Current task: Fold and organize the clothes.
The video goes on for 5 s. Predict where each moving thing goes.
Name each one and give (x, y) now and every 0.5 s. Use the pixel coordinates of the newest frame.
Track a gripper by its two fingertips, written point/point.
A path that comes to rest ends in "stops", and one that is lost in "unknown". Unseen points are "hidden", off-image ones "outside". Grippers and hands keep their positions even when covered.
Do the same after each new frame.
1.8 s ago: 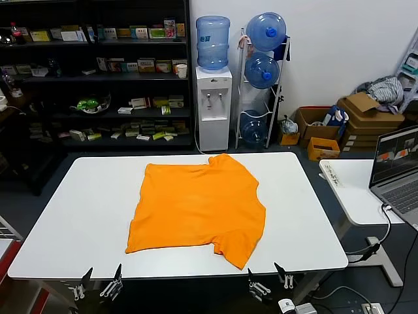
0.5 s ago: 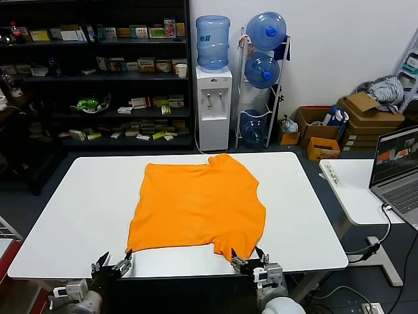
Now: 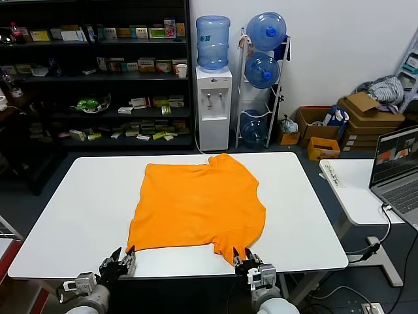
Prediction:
orange T-shirt: (200, 208) (200, 214) (199, 219) (197, 211) (198, 204) stops
left gripper: (121, 247)/(135, 245) (120, 249)/(127, 248) (118, 251)/(120, 251) (119, 232)/(121, 233) (124, 215)/(126, 215) (124, 212)/(131, 212) (112, 222)/(130, 219) (109, 230)/(131, 227) (116, 229)/(134, 227) (129, 231)/(138, 230) (131, 232)/(134, 233)
right gripper: (234, 247)/(246, 247) (245, 250)/(252, 251) (256, 254)/(259, 254) (256, 229)/(258, 229) (251, 204)/(253, 204) (243, 195)/(251, 194) (245, 207)/(263, 203) (249, 229)/(271, 224) (251, 234)/(268, 230) (257, 234)/(264, 232) (262, 232)/(265, 232)

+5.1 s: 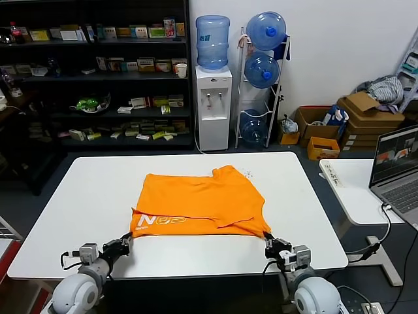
orange T-shirt: (200, 204) (200, 218) (201, 225) (201, 230) (201, 230) (201, 230) (201, 230) (201, 230) (201, 230) (201, 231) (201, 237)
left gripper: (131, 232)/(133, 233) (118, 241)/(119, 242) (109, 234)/(121, 234) (108, 215)/(129, 214) (120, 198)/(139, 197) (129, 192)/(147, 191) (139, 193)/(150, 194) (141, 194)/(148, 195) (140, 195)/(145, 196) (140, 195)/(142, 197) (135, 206)/(137, 207)
right gripper: (263, 232)/(265, 232) (276, 246)/(278, 246) (272, 227)/(283, 226) (256, 198)/(276, 195) (230, 181)/(240, 183) (224, 184)/(231, 181) (227, 189)/(231, 183) (232, 190)/(235, 185) (237, 190)/(240, 187) (243, 189)/(245, 189) (253, 208)/(255, 208)

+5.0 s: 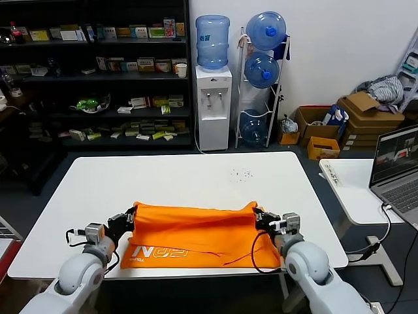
left gripper: (135, 206)/(137, 207) (129, 224)/(136, 225) (116, 242)/(137, 243) (118, 237)/(140, 236) (126, 242)/(140, 241) (130, 243)/(140, 244) (128, 241)/(142, 242) (126, 239)/(143, 240) (125, 238)/(143, 239) (126, 239)/(140, 238) (127, 238)/(136, 237)
right gripper: (253, 208)/(255, 208) (260, 227)/(269, 226) (262, 233)/(285, 229) (264, 236)/(288, 232) (264, 236)/(288, 232) (264, 236)/(288, 232) (263, 237)/(287, 233) (263, 238)/(287, 234) stops

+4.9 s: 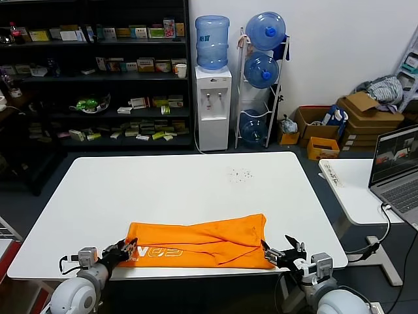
orange T-shirt: (198, 244) (194, 243) (144, 242) (106, 239) (131, 240) (136, 240) stops
left gripper: (127, 239)/(137, 237) (127, 237)/(131, 236) (79, 230)/(82, 230) (44, 222)/(47, 222) (106, 226)/(108, 227) (134, 225)/(136, 226) (150, 224)/(153, 224) (135, 222)/(151, 220) (107, 229)/(127, 229) (94, 232)/(114, 233) (93, 234)/(112, 236)
right gripper: (261, 239)/(285, 235) (260, 237)/(284, 233) (255, 230)/(279, 226) (250, 228)/(274, 223) (248, 231)/(273, 226) stops

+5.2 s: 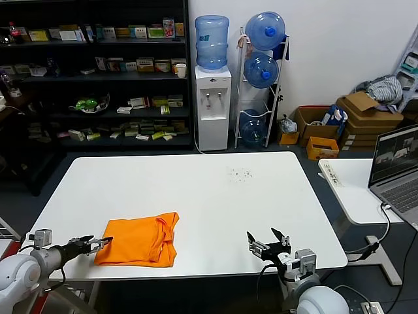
orange T-shirt: (137, 241) (137, 241) (138, 241) (132, 237) (102, 231) (74, 228) (92, 230) (144, 228) (179, 226) (196, 227) (196, 227)
left gripper: (94, 235)/(113, 237) (102, 239)/(114, 239) (108, 239)/(114, 238) (106, 230)/(108, 229) (77, 219)/(80, 219) (53, 214)/(56, 213) (96, 216)/(99, 215) (167, 213)/(170, 212) (201, 207)/(205, 206) (177, 204)/(189, 202) (118, 212)/(141, 211)
right gripper: (247, 231)/(271, 228) (247, 231)/(271, 228) (246, 231)/(270, 228) (243, 231)/(267, 227) (239, 229)/(263, 225) (239, 228)/(262, 224) (242, 229)/(266, 226) (242, 229)/(266, 227) (242, 225)/(265, 223) (251, 217)/(275, 213) (267, 212)/(292, 207)

